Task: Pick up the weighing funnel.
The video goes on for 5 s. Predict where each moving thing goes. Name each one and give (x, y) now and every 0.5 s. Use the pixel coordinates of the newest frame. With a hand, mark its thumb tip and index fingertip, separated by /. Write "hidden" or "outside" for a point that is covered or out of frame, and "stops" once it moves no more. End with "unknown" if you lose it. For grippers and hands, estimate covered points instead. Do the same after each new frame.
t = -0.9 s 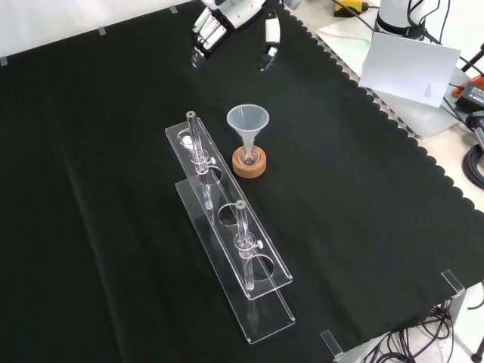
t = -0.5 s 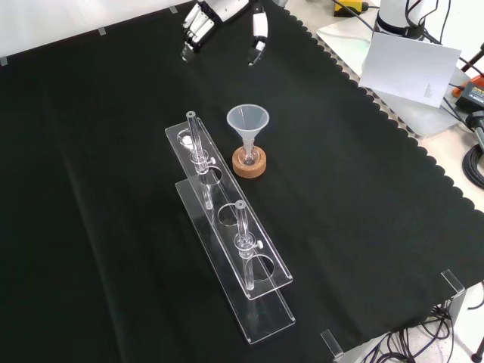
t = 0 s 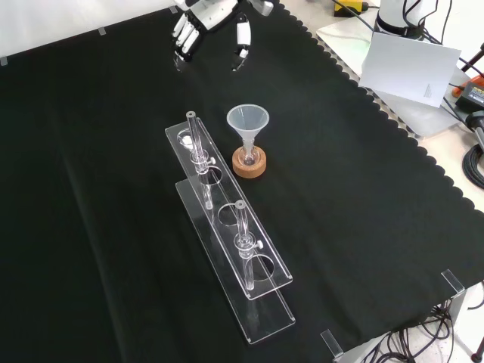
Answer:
white five-fingered robot hand: (234, 70)/(179, 70) (222, 75)/(172, 77) (214, 102)/(168, 107) (209, 122)/(166, 128) (208, 129)/(167, 134) (209, 134)/(168, 138) (205, 138)/(169, 140) (202, 140)/(172, 141) (199, 141)/(176, 142) stops

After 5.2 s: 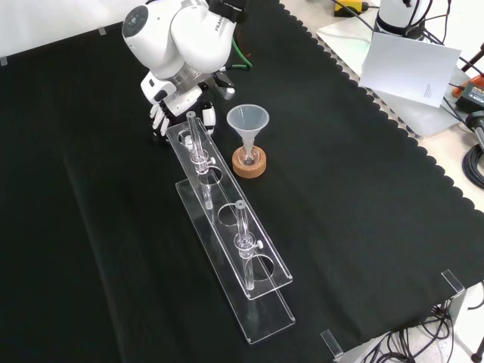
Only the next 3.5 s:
small clear glass weighing funnel: (189, 144) (188, 145) (188, 144) (188, 128) (187, 111) (183, 92) (183, 78) (190, 67)
white five-fingered robot hand: (197, 144)/(179, 144) (196, 145)/(178, 145) (196, 143)/(179, 142) (196, 127)/(179, 126) (197, 111)/(179, 110) (193, 93)/(175, 90) (193, 78)/(175, 75) (199, 68)/(182, 64)

